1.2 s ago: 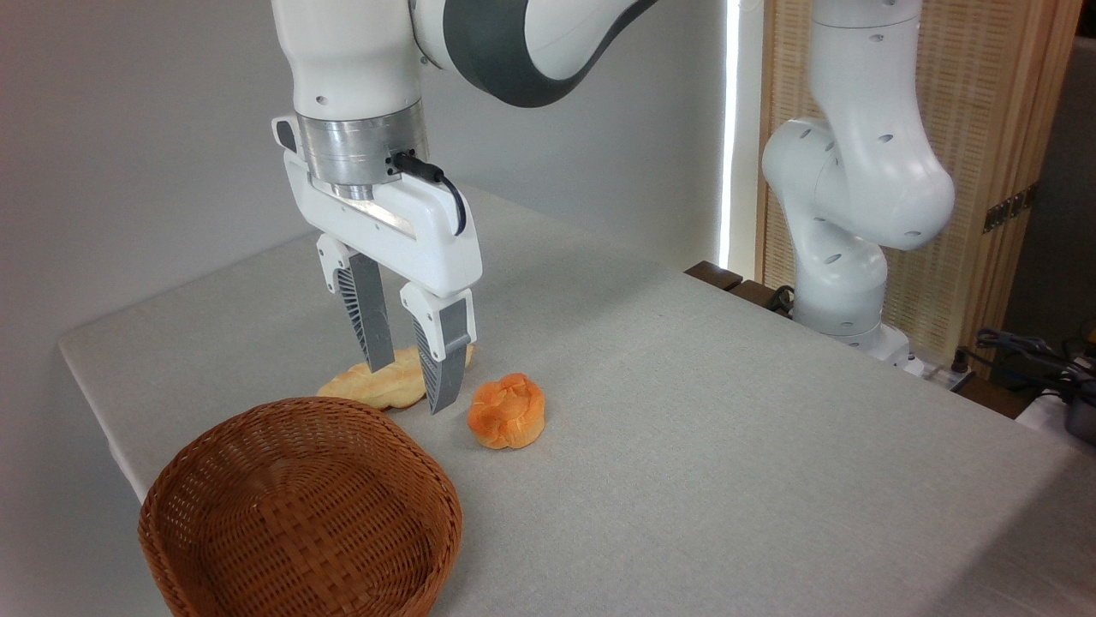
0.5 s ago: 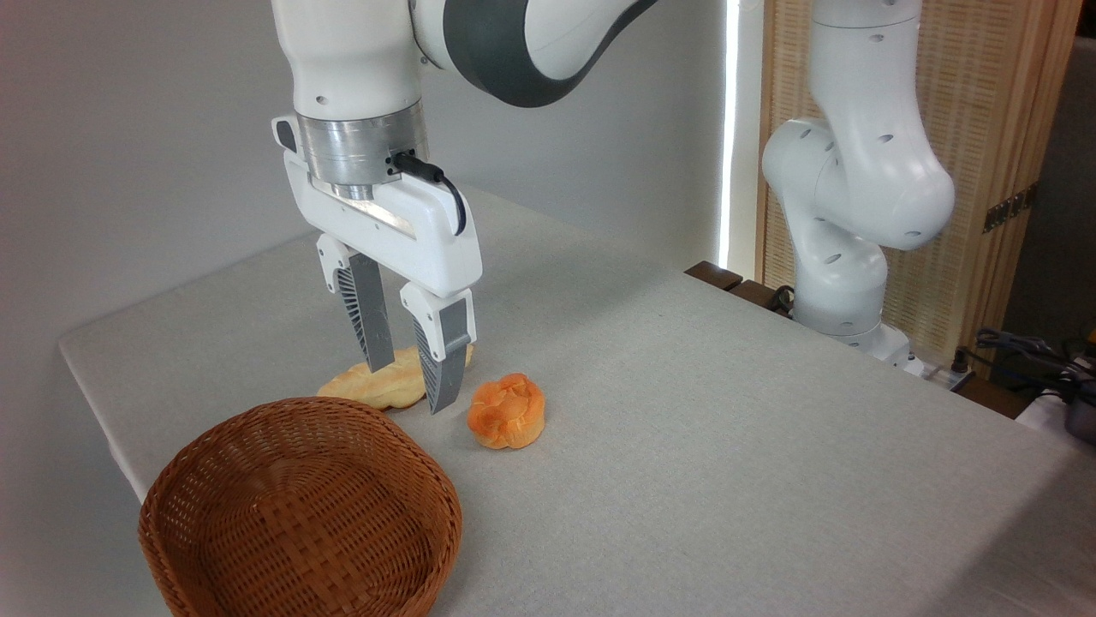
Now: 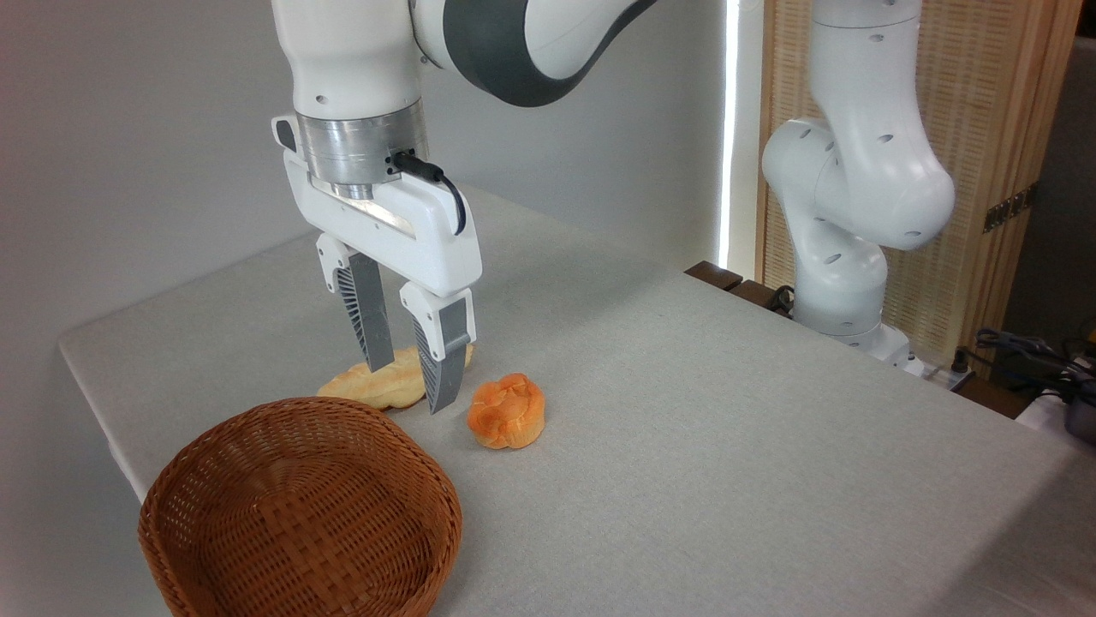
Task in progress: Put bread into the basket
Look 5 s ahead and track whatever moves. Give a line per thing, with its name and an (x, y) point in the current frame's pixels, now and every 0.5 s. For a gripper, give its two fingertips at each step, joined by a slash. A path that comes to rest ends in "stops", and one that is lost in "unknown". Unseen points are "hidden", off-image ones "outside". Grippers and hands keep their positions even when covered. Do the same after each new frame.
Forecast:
round orange bread roll: (507, 411) (507, 411) (507, 411) (507, 411) (507, 411) (507, 411) (507, 411) (507, 411) (508, 411) (493, 410) (440, 410)
robot gripper: (384, 367)/(444, 408) (384, 367)/(444, 408) (384, 367)/(444, 408) (384, 367)/(444, 408) (393, 365)/(450, 406) (422, 370)/(472, 409) (457, 387)/(505, 426) (486, 402)/(530, 438) (488, 405)/(525, 435) (471, 402)/(506, 432) (419, 401)/(453, 432)

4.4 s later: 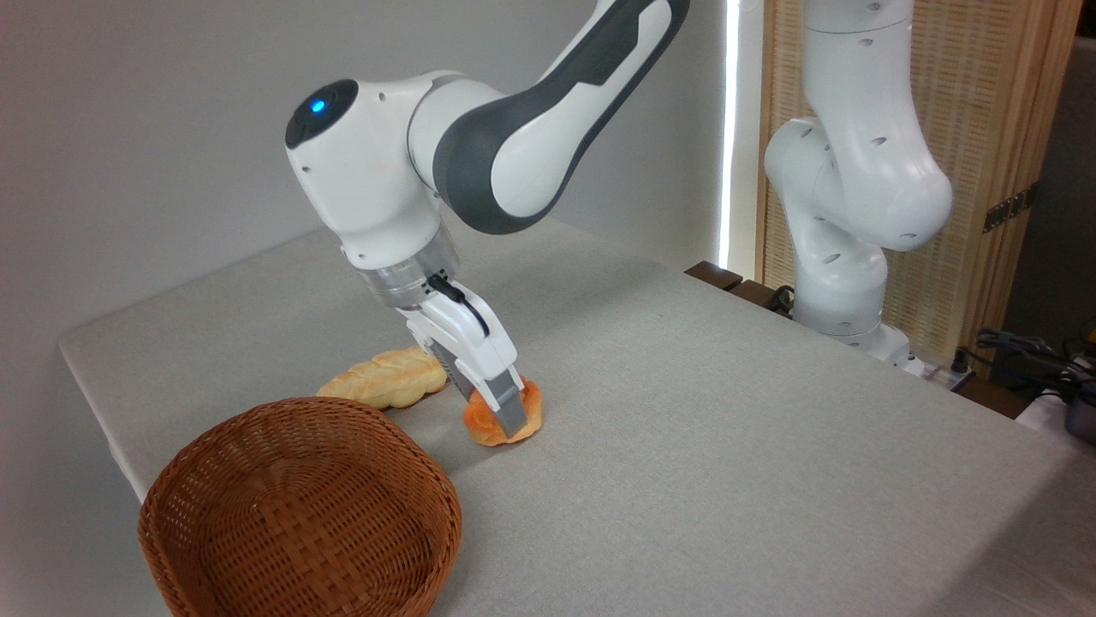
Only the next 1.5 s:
round orange bread roll: (504, 410) (450, 410) (397, 410) (344, 410)
robot gripper: (481, 403)/(517, 432) (429, 401)/(464, 432) (377, 399)/(410, 432) (325, 398)/(356, 432)

